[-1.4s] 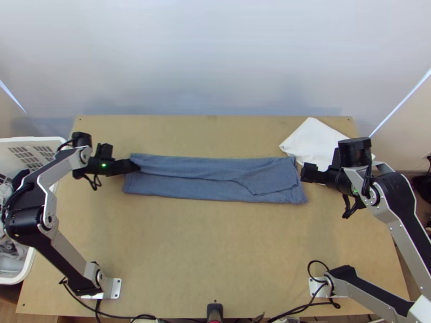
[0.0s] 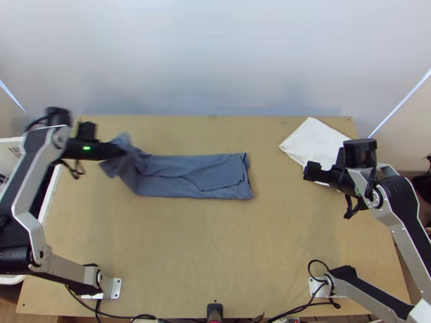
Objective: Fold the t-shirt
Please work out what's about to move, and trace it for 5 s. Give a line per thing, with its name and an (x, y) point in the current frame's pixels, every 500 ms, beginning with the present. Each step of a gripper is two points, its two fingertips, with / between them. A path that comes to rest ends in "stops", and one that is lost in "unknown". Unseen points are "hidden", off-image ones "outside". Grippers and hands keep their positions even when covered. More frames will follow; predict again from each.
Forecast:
blue t-shirt: (183, 174) (192, 174) (202, 175) (211, 176) (211, 176) (211, 176) (211, 176) (212, 174) (221, 165) (257, 141) (307, 104)
robot's left gripper: (123, 155)/(123, 155) (178, 161)/(179, 161) (216, 163)/(217, 164) (236, 153)/(253, 157) (214, 138)/(232, 141) (193, 136)/(211, 139) (182, 134)/(200, 136) (178, 136)/(195, 137) (171, 138)/(189, 138) stops
robot's right gripper: (305, 168)/(332, 174) (311, 171)/(339, 178) (310, 180)/(337, 188) (300, 187)/(326, 194) (255, 180)/(276, 188) (231, 171)/(253, 174) (230, 171)/(251, 173) (220, 172)/(234, 180) (234, 154)/(235, 155) (260, 128)/(262, 129) (311, 89)/(312, 90)

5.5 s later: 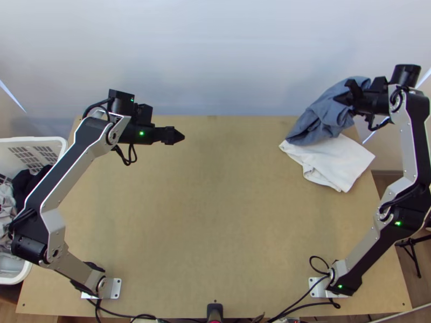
blue t-shirt: (326, 114) (330, 135) (333, 148) (333, 148) (333, 148) (333, 149) stops
robot's left gripper: (168, 138)/(185, 138) (164, 140)/(182, 140) (161, 143)/(179, 144) (150, 139)/(168, 139) (142, 139)/(160, 139) (139, 147)/(157, 146) (138, 156)/(156, 157) (137, 158)/(155, 159) (133, 159)/(151, 160) stops
robot's right gripper: (332, 98)/(333, 100) (355, 124)/(367, 137) (398, 152)/(424, 165) (358, 130)/(385, 136) (352, 161)/(375, 170) (352, 149)/(373, 162) (335, 171)/(355, 189) (336, 167)/(360, 159) (335, 179)/(355, 167) (342, 177)/(353, 171) (355, 180)/(356, 180)

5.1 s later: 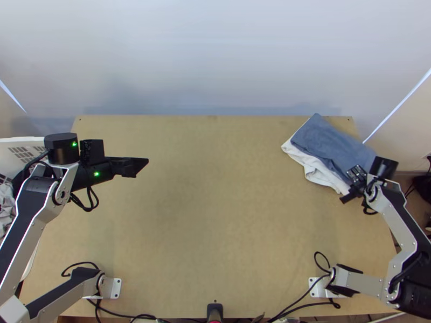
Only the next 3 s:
robot's left gripper: (131, 161)/(149, 161) (131, 160)/(149, 160) (78, 134)/(105, 132) (11, 166)/(50, 164) (36, 181)/(70, 178) (75, 189)/(101, 186) (83, 196)/(107, 192)
robot's right gripper: (358, 183)/(358, 183) (355, 193)/(376, 182) (354, 150)/(389, 147) (385, 141)/(429, 144) (372, 186)/(410, 186) (319, 189)/(348, 188) (310, 194)/(337, 193)

